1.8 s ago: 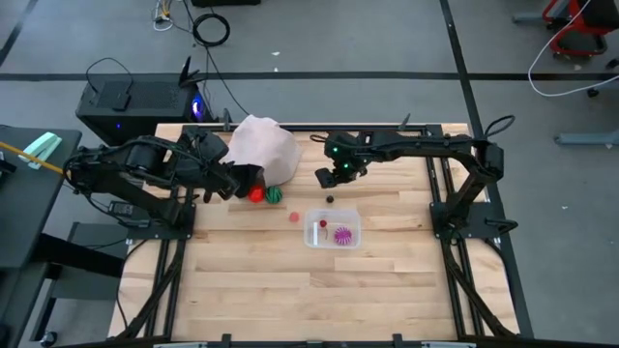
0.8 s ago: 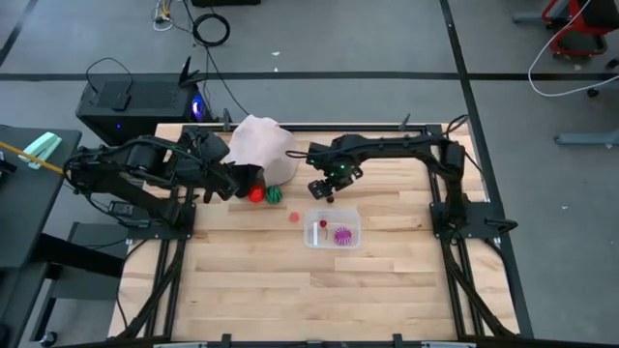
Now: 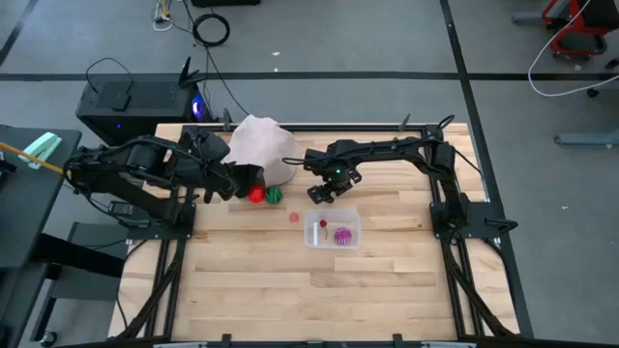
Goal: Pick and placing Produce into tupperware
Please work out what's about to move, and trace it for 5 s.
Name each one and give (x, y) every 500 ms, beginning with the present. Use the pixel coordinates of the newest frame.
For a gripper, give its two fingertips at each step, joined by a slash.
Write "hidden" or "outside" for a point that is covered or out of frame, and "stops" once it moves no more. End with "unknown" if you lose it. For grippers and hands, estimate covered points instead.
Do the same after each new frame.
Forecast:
small dark berry: (330, 199) (330, 199) (330, 199) (330, 199) (330, 199) (329, 199) (328, 198) (327, 197) hidden (351, 148) (352, 147)
robot's right gripper: (326, 202)/(337, 197) (324, 201)/(335, 196) (324, 200)/(335, 195) (325, 202)/(336, 197) (325, 203)/(335, 198) (325, 204)/(334, 200) (325, 202)/(330, 201) (326, 201)/(327, 201) (327, 187)/(332, 184) (335, 154)/(346, 150) (351, 146)/(365, 141)

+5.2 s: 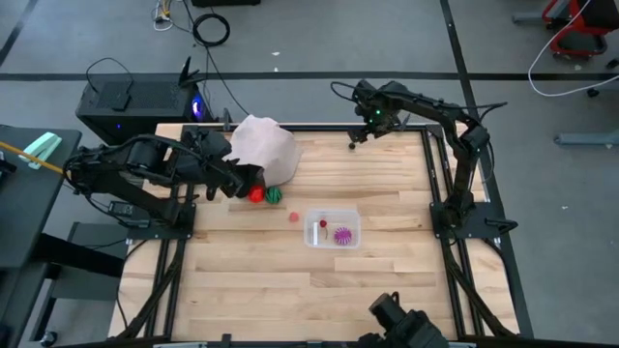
robot's right gripper: (360, 143)/(374, 139) (351, 151)/(365, 148) (347, 145)/(361, 143) (344, 148)/(358, 146) (343, 150)/(356, 148) (347, 150)/(357, 149) (345, 149)/(354, 148) (347, 149)/(353, 148) (346, 149)/(351, 148) (333, 147)/(338, 145) (328, 200)/(331, 195)

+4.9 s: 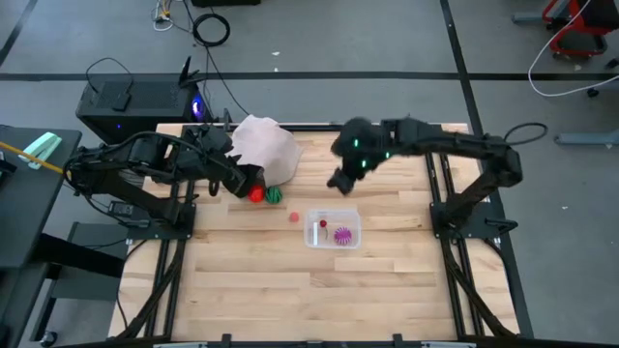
robot's left gripper: (234, 147)/(242, 155) (234, 148)/(242, 156) (234, 148)/(242, 156) (234, 148)/(242, 156) (234, 148)/(242, 156) (234, 149)/(242, 156) (234, 148)/(242, 156) (234, 148)/(242, 156) (241, 150)/(249, 158) (304, 197)/(307, 209) (297, 207)/(295, 217)
robot's right gripper: (329, 188)/(332, 184) (324, 220)/(326, 214) (334, 224)/(335, 218) (338, 225)/(338, 218) (343, 228)/(342, 221) (342, 228)/(343, 221) (342, 230)/(343, 219) (356, 209)/(356, 208) (392, 174)/(392, 174) (399, 187)/(400, 187) (403, 196)/(403, 196)

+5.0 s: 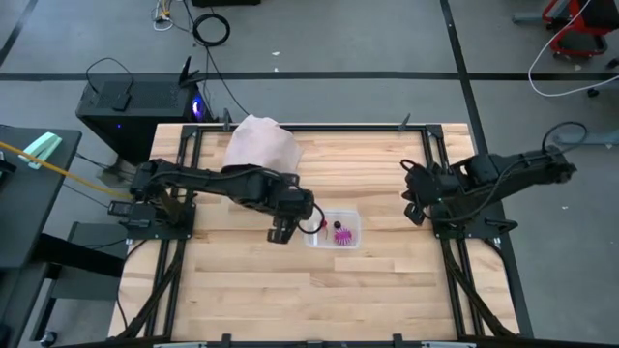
robot's left gripper: (297, 207)/(295, 217) (303, 212)/(304, 220) (283, 221)/(285, 226) (282, 218)/(283, 225) (290, 211)/(289, 225) (289, 209)/(287, 222) (295, 208)/(293, 221) (293, 209)/(291, 223) (295, 209)/(293, 224) stops
robot's right gripper: (403, 196)/(403, 196) (409, 208)/(410, 207) (408, 219)/(408, 218) (405, 221)/(405, 220) stops

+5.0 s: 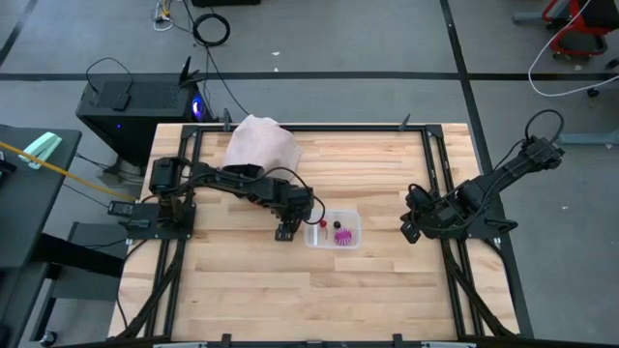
robot's left gripper: (298, 213)/(296, 227) (297, 215)/(296, 226) (297, 216)/(296, 224) (293, 216)/(292, 224) (299, 207)/(298, 215) (297, 188)/(295, 197) (307, 191)/(306, 201) (319, 197)/(317, 206) (337, 214)/(336, 223) (333, 227)/(332, 235) (336, 227)/(336, 236)

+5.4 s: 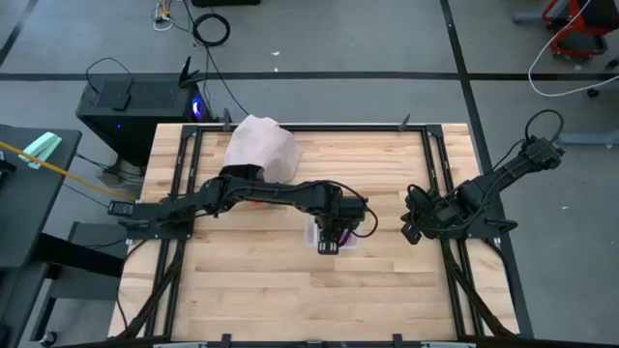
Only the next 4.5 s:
robot's left gripper: (335, 227)/(335, 236) (335, 226)/(334, 236) (335, 223)/(335, 233) (336, 183)/(339, 193) (308, 177)/(316, 185) (295, 213)/(304, 218) (265, 242)/(273, 244) (268, 231)/(279, 232) (284, 188)/(295, 186) (276, 194)/(295, 192)

